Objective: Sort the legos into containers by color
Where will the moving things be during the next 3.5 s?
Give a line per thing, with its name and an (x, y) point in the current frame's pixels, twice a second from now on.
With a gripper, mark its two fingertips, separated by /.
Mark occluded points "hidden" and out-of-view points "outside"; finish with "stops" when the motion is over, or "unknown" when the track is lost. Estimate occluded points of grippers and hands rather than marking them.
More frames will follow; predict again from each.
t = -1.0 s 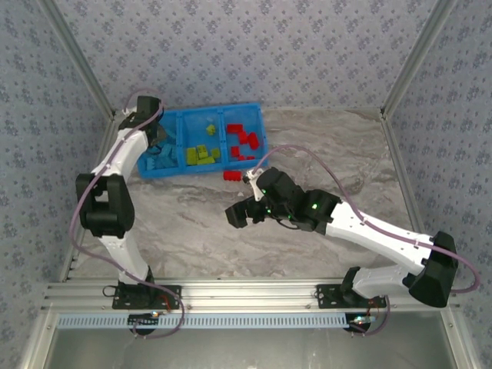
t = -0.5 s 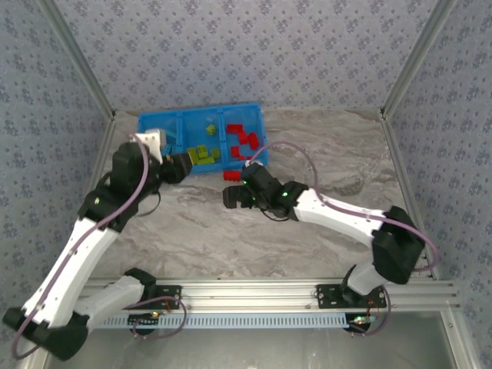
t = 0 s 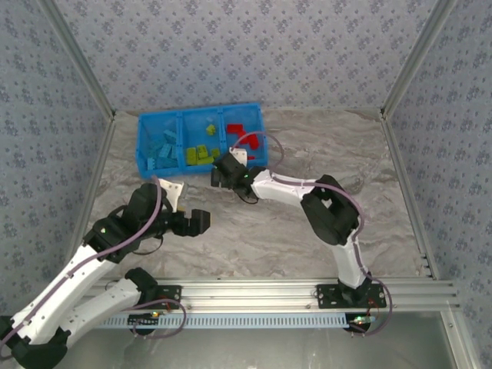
robot's left gripper: (184, 211)/(209, 216) (183, 213)/(208, 218) (183, 213)/(208, 218) (185, 210)/(210, 215) (183, 209)/(208, 213) (176, 204)/(204, 207) (147, 191)/(177, 193) (138, 189)/(166, 187)
robot's right gripper: (219, 175)/(245, 176) (223, 174)/(244, 176) (237, 182)/(252, 183) (242, 142)/(259, 143) (234, 133)/(254, 135) (240, 127)/(265, 129) (310, 171)/(341, 172) (338, 182)/(365, 187)

